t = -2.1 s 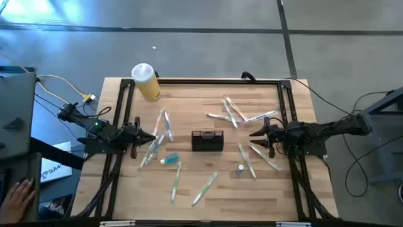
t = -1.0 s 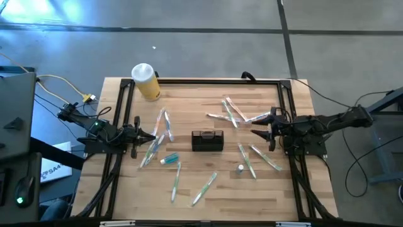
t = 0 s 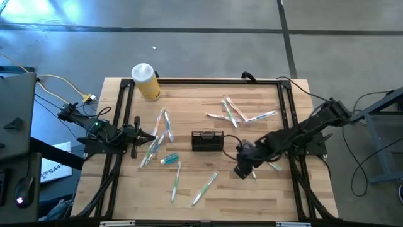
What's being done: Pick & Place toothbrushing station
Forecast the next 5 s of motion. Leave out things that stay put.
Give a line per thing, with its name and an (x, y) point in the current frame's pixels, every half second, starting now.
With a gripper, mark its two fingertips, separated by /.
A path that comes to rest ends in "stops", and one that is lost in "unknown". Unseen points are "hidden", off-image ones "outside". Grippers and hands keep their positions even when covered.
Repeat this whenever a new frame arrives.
teal toothpaste tube with white cap: hidden (240, 170) (240, 170) hidden hidden hidden hidden hidden (210, 140) stops
robot's right gripper: (240, 169)/(247, 163) (237, 165)/(245, 161) (236, 165)/(245, 162) (235, 169)/(244, 166) (237, 170)/(242, 167) (239, 168)/(242, 166) (236, 168)/(240, 167) (217, 152)/(220, 151) (213, 141)/(215, 139) (214, 141)/(214, 137) (213, 137)/(213, 134)

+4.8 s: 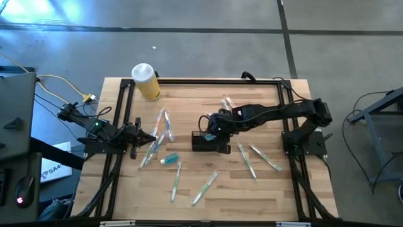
robot's left gripper: (156, 140)/(156, 140) (161, 142)/(161, 143) (163, 143)/(163, 144) (165, 140)/(165, 140) (171, 141)/(172, 142) (180, 143)/(180, 144) (180, 143)/(181, 144) (181, 146)/(181, 147) stops

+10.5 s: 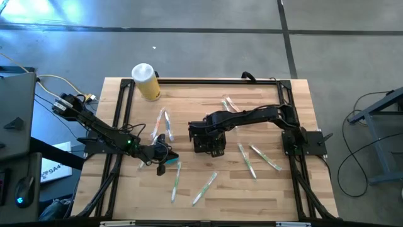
robot's left gripper: (178, 156)/(178, 157) (178, 156)/(178, 157) (178, 156)/(178, 157) (178, 157)/(178, 158) (175, 156)/(175, 157) (168, 155)/(168, 155) (167, 153)/(167, 154) (169, 147)/(169, 148) (172, 147)/(172, 148) (171, 145)/(170, 157) (163, 153)/(163, 164)
robot's right gripper: (212, 143)/(211, 137) (214, 142)/(213, 137) (212, 140)/(211, 135) (213, 136)/(212, 130) (218, 145)/(219, 139) (233, 154)/(235, 148) (253, 154)/(256, 152) (249, 152)/(251, 149) (246, 153)/(248, 150) (243, 153)/(245, 150) (242, 151)/(244, 148)

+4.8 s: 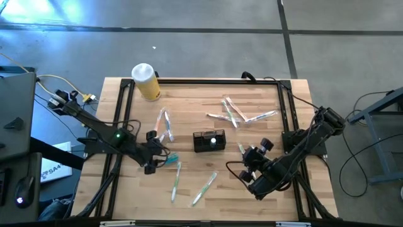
teal toothpaste tube with white cap: (170, 159) (170, 159) (170, 159) (170, 159) (170, 159) (173, 160) (183, 166) (196, 173) (197, 172) stops
robot's left gripper: (166, 149)/(166, 161) (162, 155)/(163, 166) (162, 155)/(163, 165) (163, 155)/(165, 165) (164, 157)/(164, 160) (165, 154)/(165, 158) (183, 166)/(181, 168) (193, 167)/(191, 167) (194, 167)/(192, 167) stops
robot's right gripper: (242, 152)/(244, 149) (242, 151)/(244, 148) (241, 151)/(243, 148) (241, 151)/(243, 148) (240, 152)/(242, 149) (237, 156)/(239, 153) (221, 163)/(223, 160) (208, 170)/(209, 166) (201, 176)/(201, 172) (199, 180)/(200, 170) (198, 177)/(199, 168)

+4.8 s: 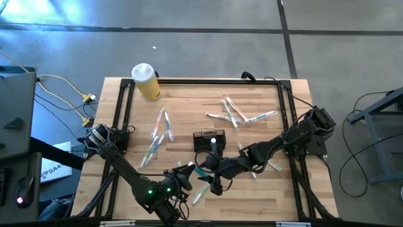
robot's left gripper: (195, 165)/(193, 164) (195, 165)/(193, 164) (197, 165)/(193, 165) (193, 167)/(191, 171) (188, 161)/(188, 171) (193, 157)/(193, 167) (195, 160)/(194, 170) (197, 159)/(197, 169) (197, 162)/(197, 168) (197, 163)/(197, 167) (194, 162)/(193, 167)
robot's right gripper: (198, 178)/(199, 167) (198, 175)/(199, 171) (199, 173)/(199, 171) (201, 170)/(201, 168) (200, 168)/(200, 165) (201, 168)/(201, 165) (201, 168)/(201, 165) (201, 168)/(201, 165) (201, 168)/(201, 165) (201, 168)/(201, 165) (209, 168)/(211, 156)

